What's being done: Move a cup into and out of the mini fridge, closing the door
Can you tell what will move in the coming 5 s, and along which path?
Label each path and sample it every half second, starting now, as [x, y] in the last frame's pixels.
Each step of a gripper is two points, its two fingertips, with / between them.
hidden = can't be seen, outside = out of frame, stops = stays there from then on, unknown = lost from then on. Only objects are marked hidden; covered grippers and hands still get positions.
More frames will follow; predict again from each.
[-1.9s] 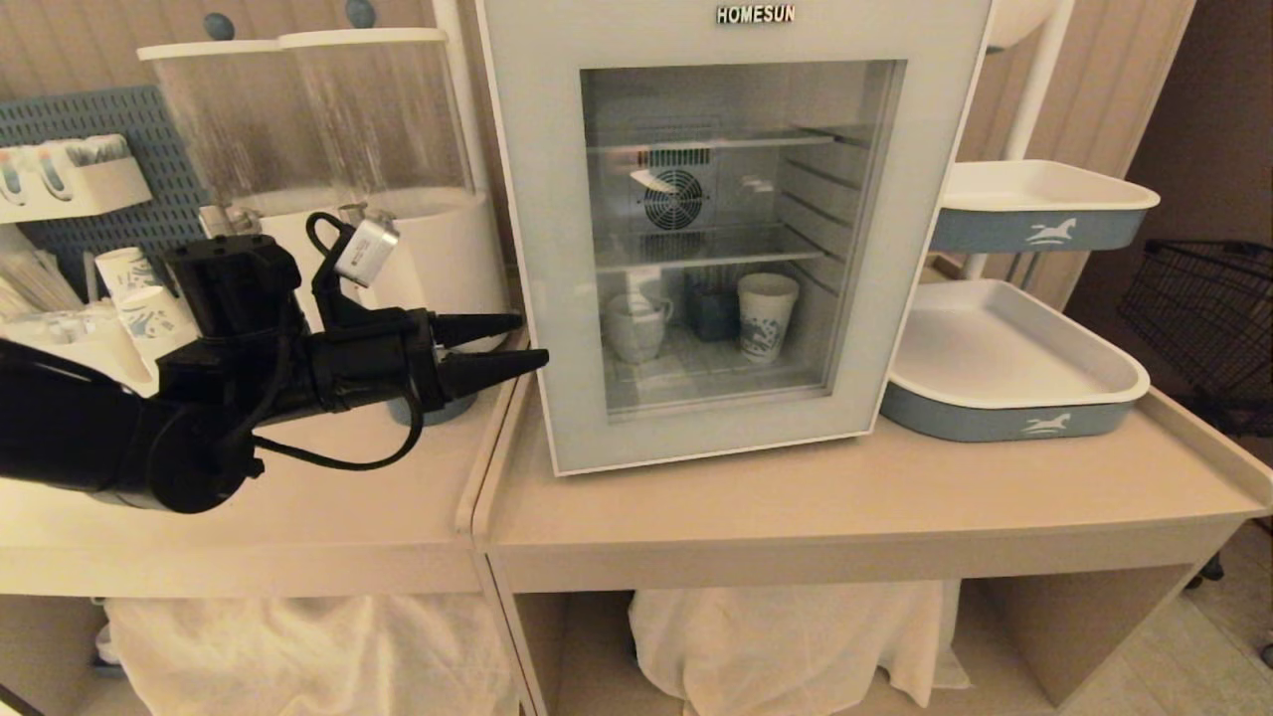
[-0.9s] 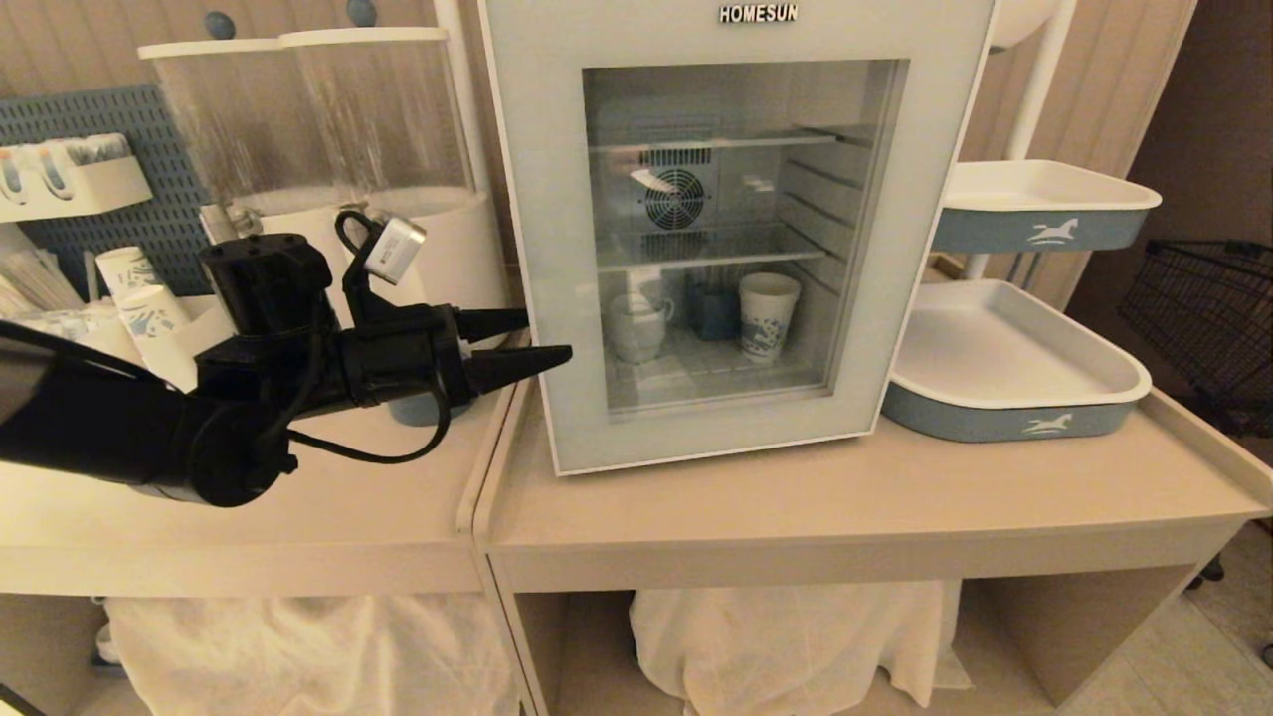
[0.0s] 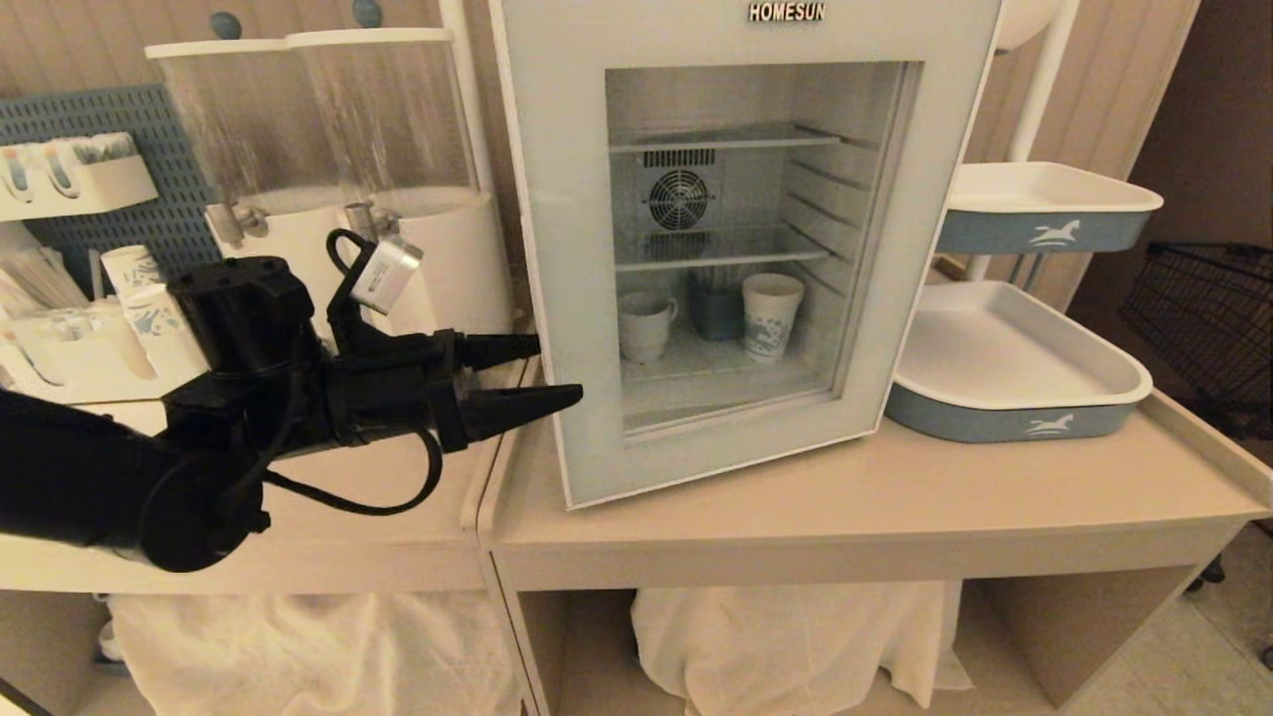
mini fridge glass door: [744, 237] [797, 265] [955, 329] [1093, 335] stops
robot's left gripper: [571, 344]/[599, 400] [606, 390]/[626, 495] [637, 546]/outside [398, 545]/outside outside outside outside [92, 696]/outside outside outside outside

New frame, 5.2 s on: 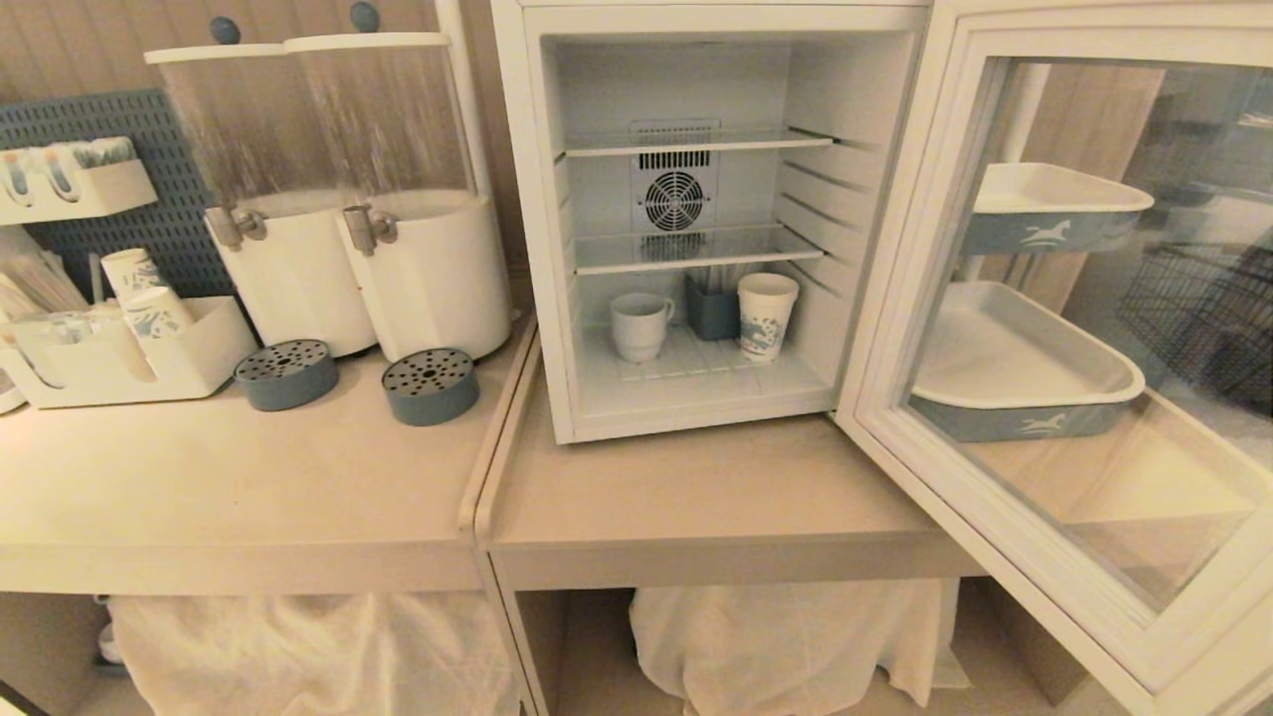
mini fridge glass door: [1098, 328] [1098, 328] [1098, 328] [1098, 328] [1106, 327] [1137, 314] [1173, 313] [1196, 349] [1215, 385] [1230, 422] [1245, 458]
white ceramic mug: [640, 326] [640, 326] [640, 326] [640, 326] [651, 326] [707, 324] [785, 322] [844, 322] [891, 331] [927, 348] [964, 366]

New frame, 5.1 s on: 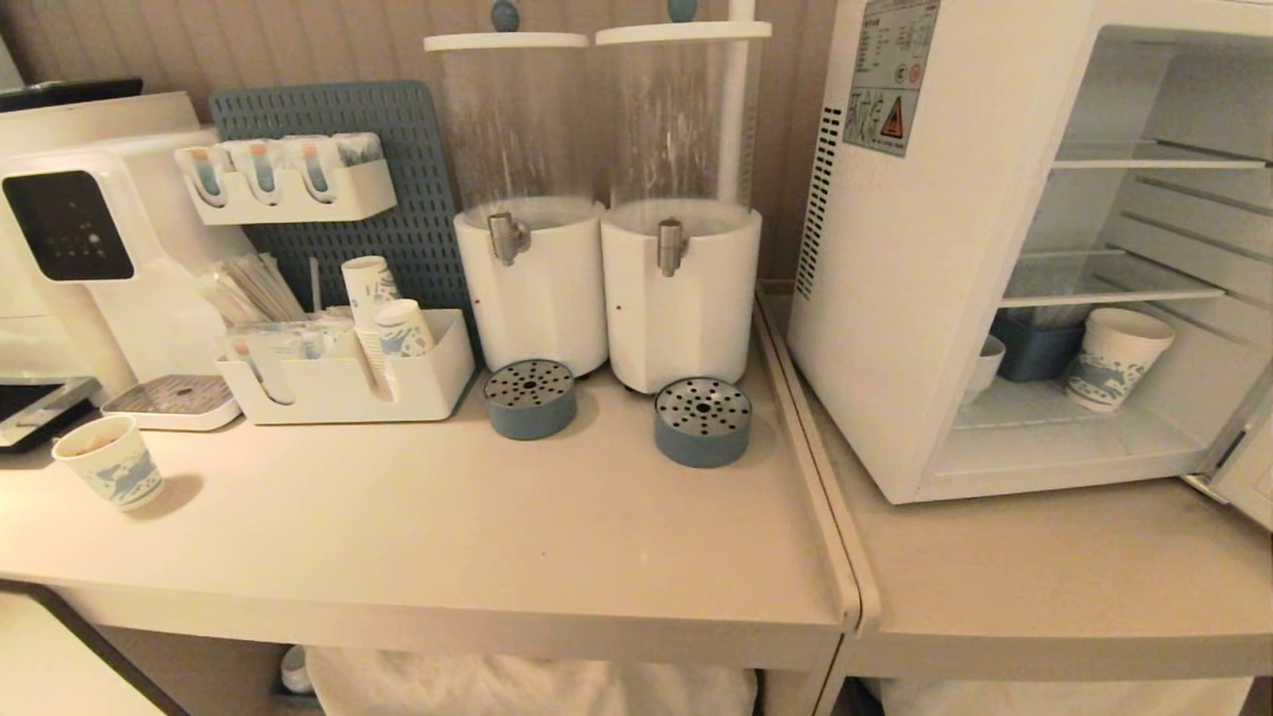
mini fridge glass door: [1247, 463] [1239, 463] [1239, 463] [1240, 460] [1245, 444] [1247, 438] [1247, 441] [1247, 448] stops
robot's right gripper: outside outside outside outside [1030, 451]/[1032, 450] [973, 466]/[1023, 457] [991, 453]/[1056, 448] [970, 451]/[1025, 445] [953, 436]/[1008, 429] [939, 428]/[994, 420] [924, 411]/[978, 402]

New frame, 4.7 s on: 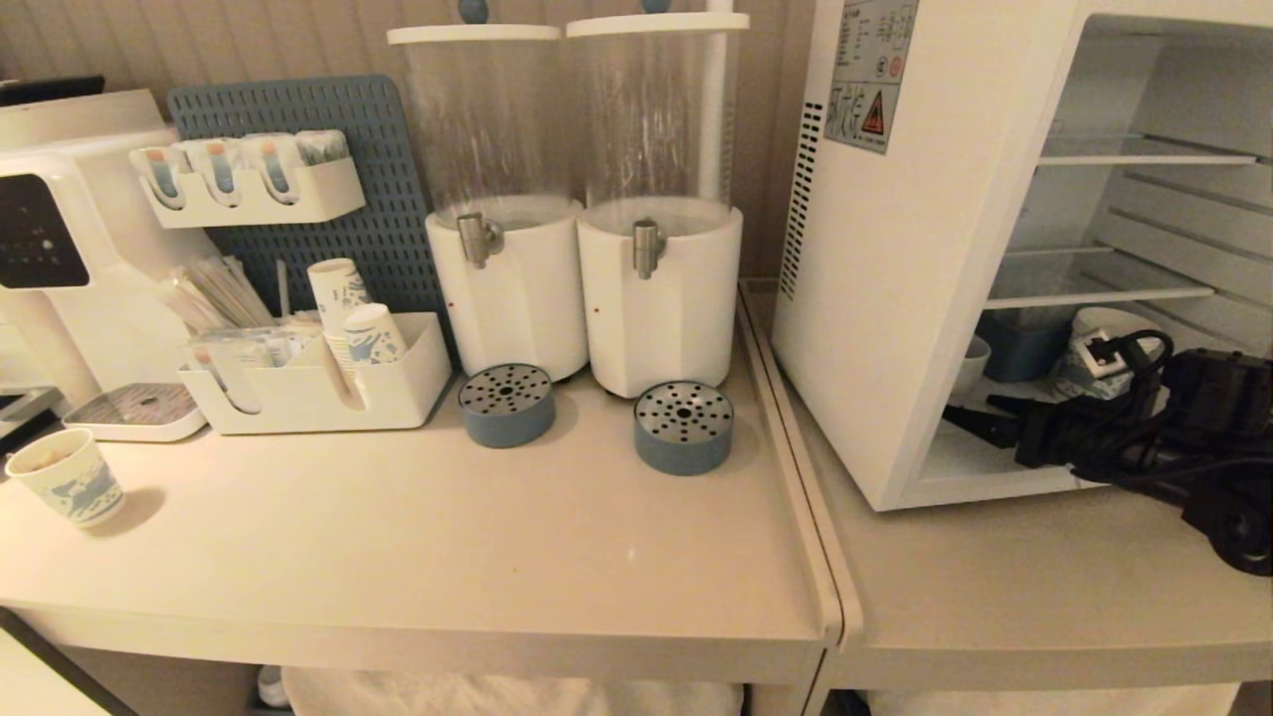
robot's right gripper: [935, 422]/[989, 413] [916, 410]/[969, 400] [913, 402]/[966, 391] [910, 391]/[962, 381] [909, 397]/[960, 388] [907, 404]/[959, 395] [907, 417]/[959, 408] [898, 424]/[953, 411] [879, 426]/[939, 412] stops

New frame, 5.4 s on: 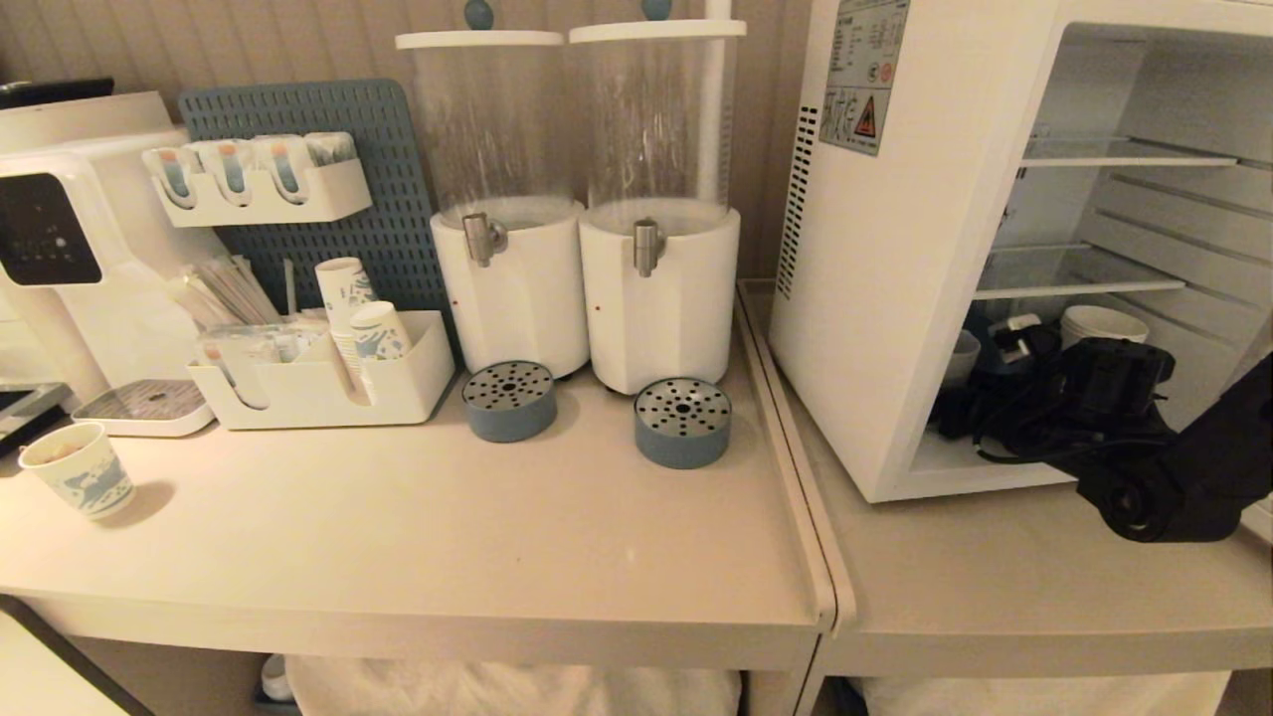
white ceramic mug: [945, 362] [947, 362] [949, 362] [949, 362] [949, 361] [953, 360] [962, 357] [971, 354] [1009, 373] [1058, 402] [1124, 450]
robot's right gripper: [883, 417]/[945, 404] [895, 413]/[958, 401] [901, 408]/[964, 396] [902, 400]/[966, 389] [901, 397]/[966, 385] [909, 393]/[961, 384] [917, 392]/[956, 385] [925, 393]/[965, 386] [946, 414]/[986, 406] [992, 447]/[1032, 436] [1061, 502]/[1095, 482]

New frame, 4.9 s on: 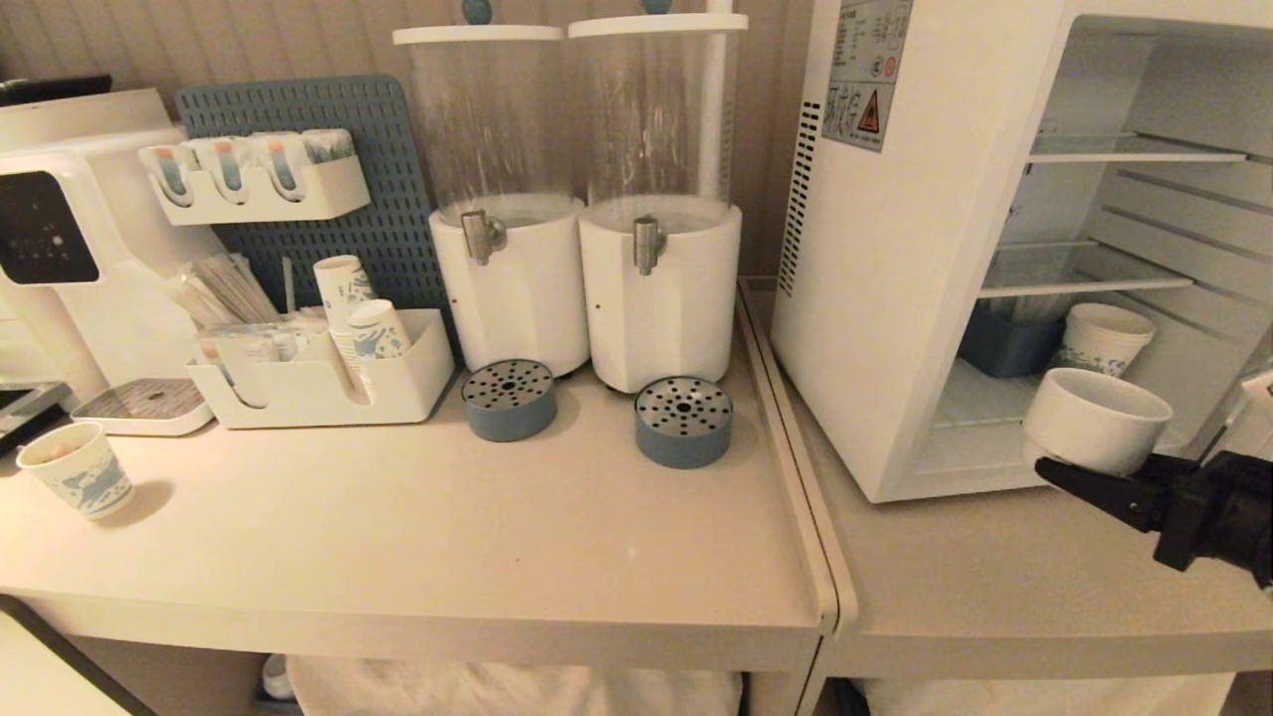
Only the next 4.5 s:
white ceramic mug: [1094, 424] [1203, 523] [1255, 640] hidden hidden hidden hidden hidden hidden hidden
robot's right gripper: [1033, 481]/[1071, 464] [1137, 594]/[1166, 559] outside/[1247, 689] outside outside outside outside outside outside outside

